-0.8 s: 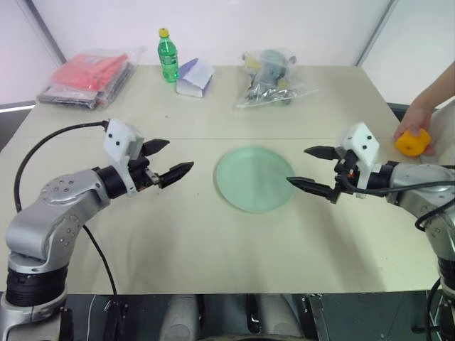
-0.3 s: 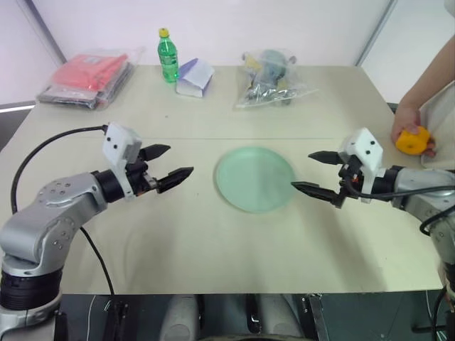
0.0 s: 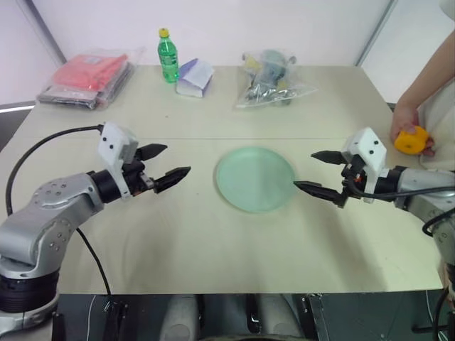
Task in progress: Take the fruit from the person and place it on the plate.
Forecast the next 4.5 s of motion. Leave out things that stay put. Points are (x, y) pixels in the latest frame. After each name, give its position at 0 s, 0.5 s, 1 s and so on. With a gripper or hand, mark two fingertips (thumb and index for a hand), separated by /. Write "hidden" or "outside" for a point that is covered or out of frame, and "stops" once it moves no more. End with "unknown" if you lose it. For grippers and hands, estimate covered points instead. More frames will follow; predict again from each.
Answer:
yellow-orange bell pepper: (411, 139) (407, 139) (195, 81) (189, 86) (185, 90) (185, 91) (190, 96) (218, 116) (248, 144) (252, 168)
left gripper: (168, 146)/(191, 168) (168, 144)/(191, 166) (168, 144)/(192, 166) (166, 116)/(196, 141) (164, 91)/(198, 118) (167, 79)/(199, 103) (178, 88)/(205, 105) (210, 110)/(232, 126) (243, 140)/(258, 157) (248, 158)/(259, 183)
right gripper: (311, 155)/(293, 183) (311, 154)/(293, 181) (311, 153)/(293, 181) (300, 141)/(282, 168) (293, 134)/(274, 161) (293, 136)/(274, 164) (296, 139)/(276, 167) (303, 152)/(284, 180) (314, 169)/(294, 197) (317, 171)/(294, 198)
person's hand: (414, 132)/(392, 138) (406, 131)/(391, 138) (193, 73)/(198, 91) (186, 77)/(193, 96) (182, 82)/(192, 100) (181, 84)/(194, 101) (208, 83)/(216, 100) (294, 107)/(289, 115) (357, 140)/(343, 135) (358, 141)/(344, 136)

